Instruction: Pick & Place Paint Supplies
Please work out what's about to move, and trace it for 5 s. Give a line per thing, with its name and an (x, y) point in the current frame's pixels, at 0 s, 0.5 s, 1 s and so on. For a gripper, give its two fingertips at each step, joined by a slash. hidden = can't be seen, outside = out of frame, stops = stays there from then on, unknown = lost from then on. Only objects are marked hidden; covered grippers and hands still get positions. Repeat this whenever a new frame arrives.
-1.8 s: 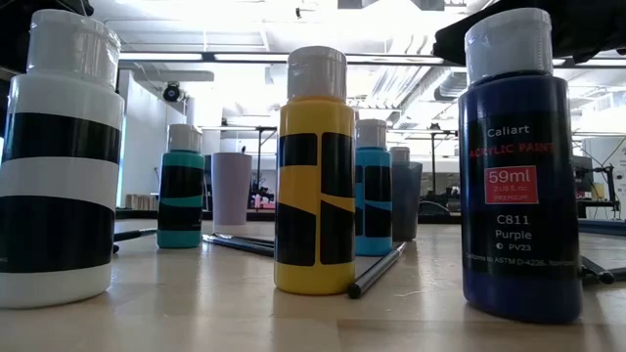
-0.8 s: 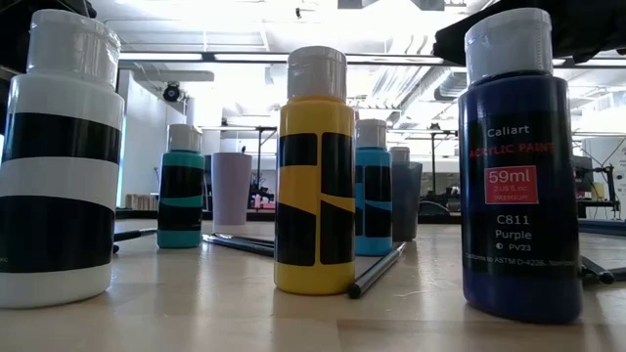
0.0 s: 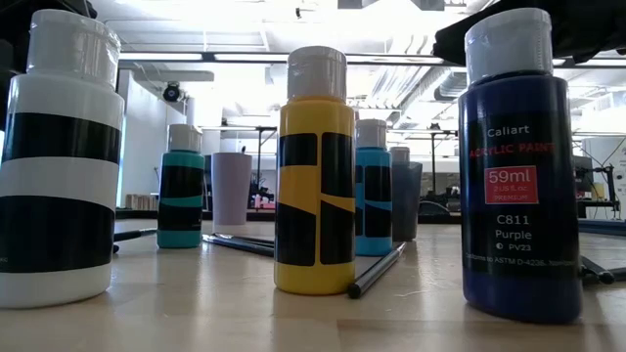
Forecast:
white paint bottle with black stripes: hidden hidden (106, 57) (193, 62) hidden hidden hidden hidden (349, 150) stops
robot's left gripper: (79, 145)/(43, 137) (88, 145)/(60, 137) (119, 100)/(101, 91) (204, 56)/(204, 47) (291, 68)/(297, 60) (327, 104)/(336, 99) (327, 145)/(337, 143) (326, 155)/(336, 152) (324, 163)/(335, 160) (325, 171)/(336, 169) (326, 172)/(336, 170)
robot's right gripper: (435, 39)/(431, 48) (435, 41)/(431, 50) (435, 40)/(432, 49) (442, 34)/(438, 43) outside/(479, 6) outside stops

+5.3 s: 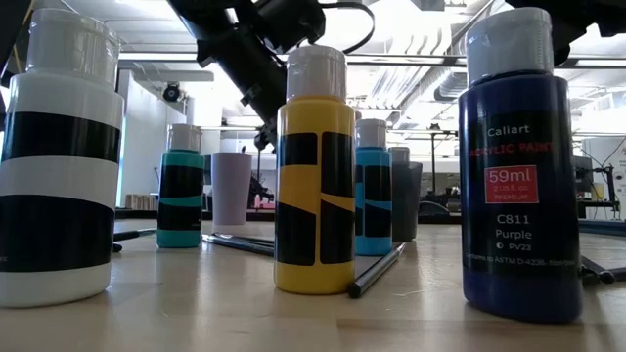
robot's left gripper: (323, 173)/(336, 171) (331, 146)/(349, 140) (320, 123)/(337, 114) (298, 100)/(308, 96) (239, 17)/(214, 1) (196, 57)/(153, 33) (211, 76)/(189, 58) (217, 67)/(200, 50) (218, 68)/(201, 54) (197, 93)/(163, 75) (190, 124)/(149, 109)
robot's right gripper: outside outside outside outside outside outside outside outside outside outside/(487, 4) outside/(488, 4)

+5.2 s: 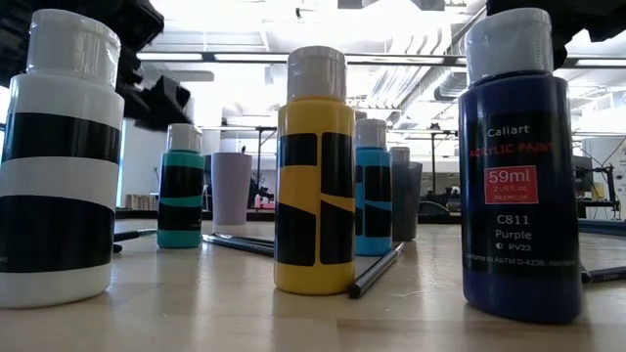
robot's left gripper: (191, 131)/(148, 117) (203, 137)/(163, 124) (203, 137)/(163, 125) (203, 137)/(163, 125) (203, 137)/(163, 125) (206, 131)/(168, 115) (212, 140)/(175, 126) stops

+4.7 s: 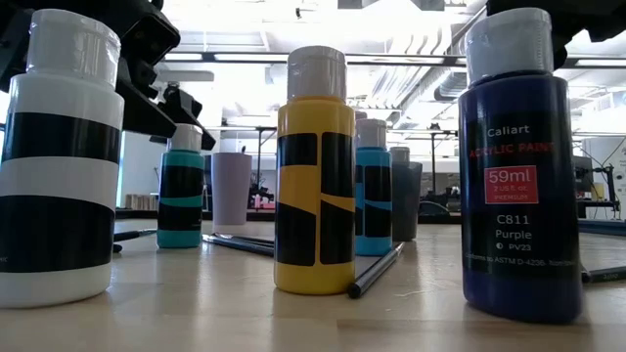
teal paint bottle: (181, 187) (181, 187) (181, 187) (181, 187) (181, 187) (181, 187) (181, 187) (181, 187) (180, 187) (203, 172) (234, 140)
robot's left gripper: (211, 144)/(173, 131) (211, 144)/(173, 131) (211, 144)/(173, 131) (211, 144)/(173, 131) (211, 144)/(173, 131) (211, 145)/(174, 130) (211, 145)/(174, 130) (205, 142)/(184, 134) (204, 142)/(186, 134) (214, 142)/(200, 136) (250, 107)/(245, 101)

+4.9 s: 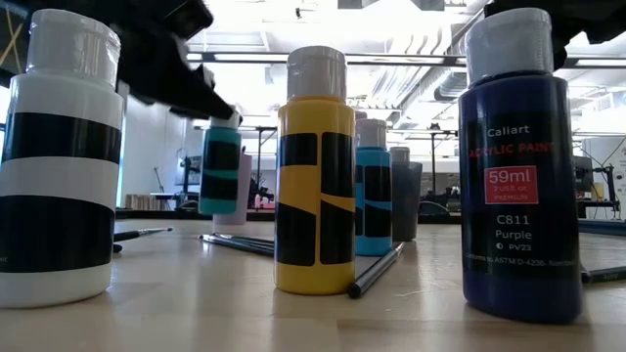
teal paint bottle: (221, 160) (275, 96) (296, 91) hidden hidden hidden hidden hidden hidden hidden hidden
robot's left gripper: (242, 119)/(234, 113) (287, 51)/(288, 44) (310, 54)/(311, 43) (336, 87)/(339, 78) (342, 114)/(348, 107) (341, 114)/(347, 107) (341, 114)/(348, 106) (343, 136)/(351, 131) stops
robot's right gripper: outside/(485, 9) outside outside outside outside outside outside outside outside stops

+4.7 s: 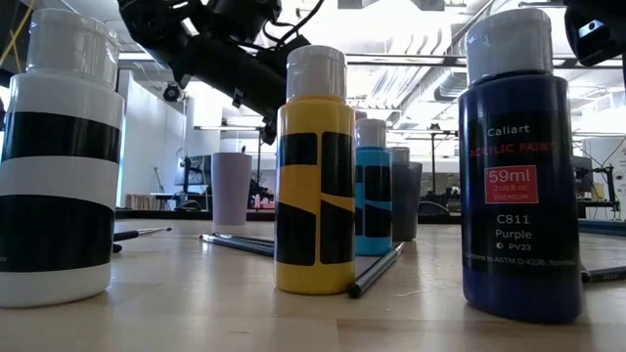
robot's left gripper: (343, 138)/(351, 132) (348, 129)/(356, 122) (347, 129)/(355, 122) (351, 138)/(360, 132) (360, 143)/(370, 140) (360, 153)/(371, 150) (363, 157)/(374, 153) (364, 157)/(375, 153) (363, 157)/(374, 154) (358, 161)/(376, 156) (358, 161)/(376, 156)

